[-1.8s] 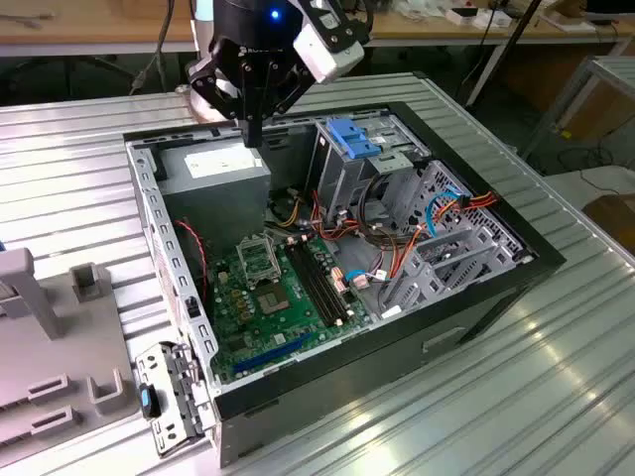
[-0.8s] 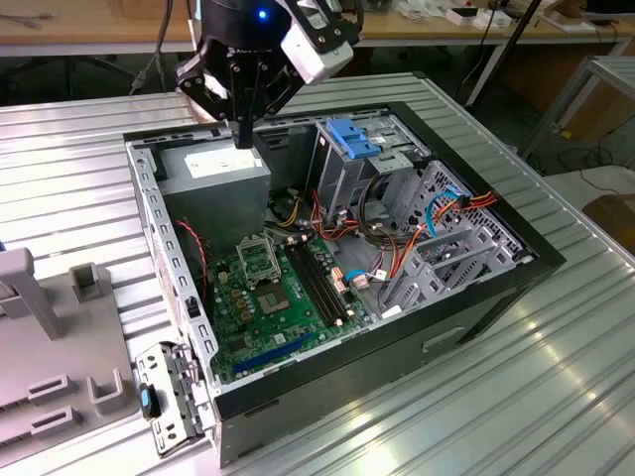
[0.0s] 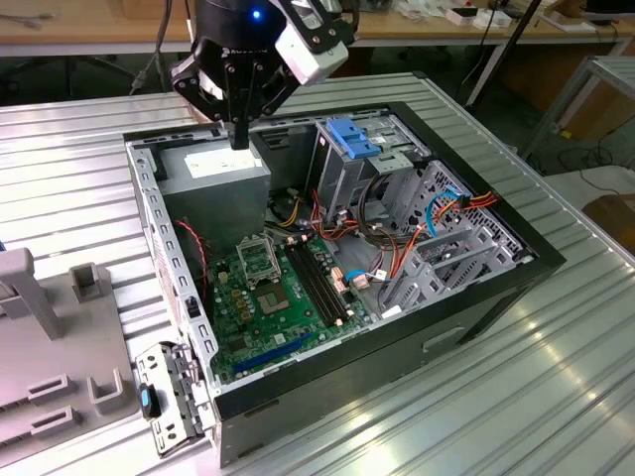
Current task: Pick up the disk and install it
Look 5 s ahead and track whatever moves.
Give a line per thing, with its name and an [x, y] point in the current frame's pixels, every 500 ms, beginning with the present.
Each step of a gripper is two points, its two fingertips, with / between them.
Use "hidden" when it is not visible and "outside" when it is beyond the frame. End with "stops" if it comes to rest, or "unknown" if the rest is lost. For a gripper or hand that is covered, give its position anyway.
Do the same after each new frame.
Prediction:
gripper: [239, 145]/[239, 145] [236, 146]/[235, 146] [233, 146]/[232, 146] [229, 147]/[229, 147] [225, 148]/[225, 148] [220, 149]/[220, 149] [217, 149]/[216, 150] [212, 151]/[211, 151] [206, 152]/[205, 152] [201, 153]/[201, 153] [196, 155]/[195, 155]

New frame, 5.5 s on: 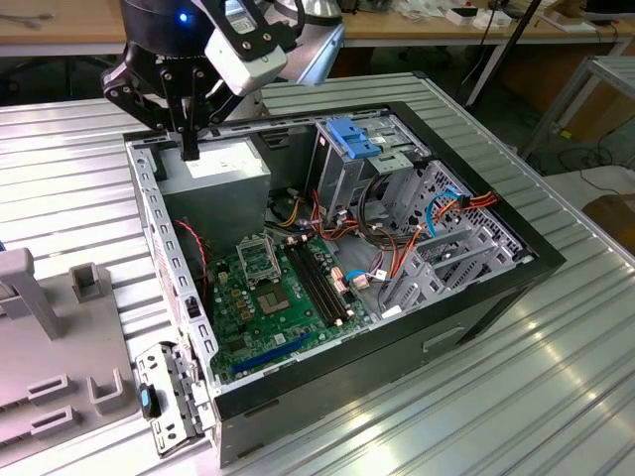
gripper: [190, 156]/[190, 156] [185, 157]/[185, 157] [180, 159]/[179, 159] [175, 160]/[174, 160] [168, 161]/[168, 162] [163, 163]/[162, 163] [156, 164]/[156, 165] [151, 166]/[150, 166] [145, 167]/[145, 167] [137, 169]/[137, 169] [132, 171]/[131, 171]

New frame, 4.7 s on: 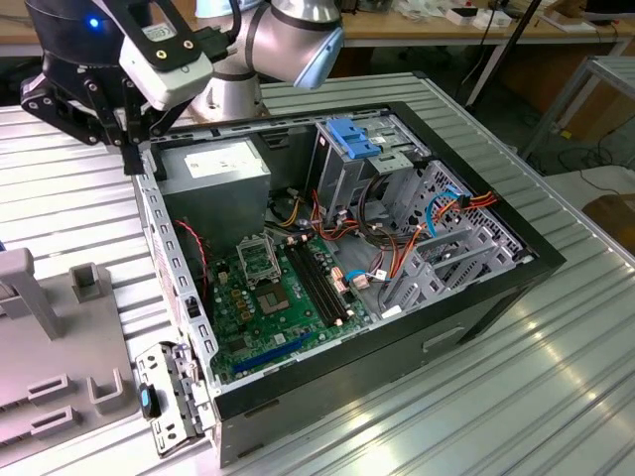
gripper: [135, 170]/[134, 170] [128, 172]/[127, 172] [120, 174]/[119, 174] [112, 175]/[111, 175] [104, 178]/[103, 178] [95, 180]/[95, 180] [87, 182]/[86, 182] [78, 184]/[77, 184] [68, 186]/[67, 186] [61, 188]/[60, 188] [53, 190]/[52, 190]

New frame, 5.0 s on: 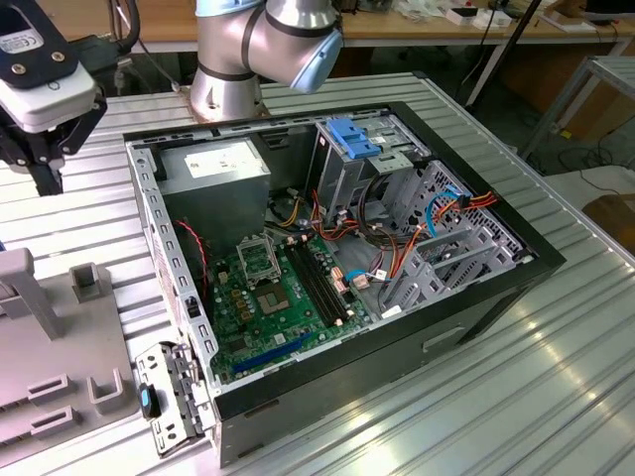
gripper: [53, 190]/[52, 190] [35, 193]/[34, 194] [20, 193]/[19, 193] [9, 189]/[8, 189] outside outside outside outside outside outside outside

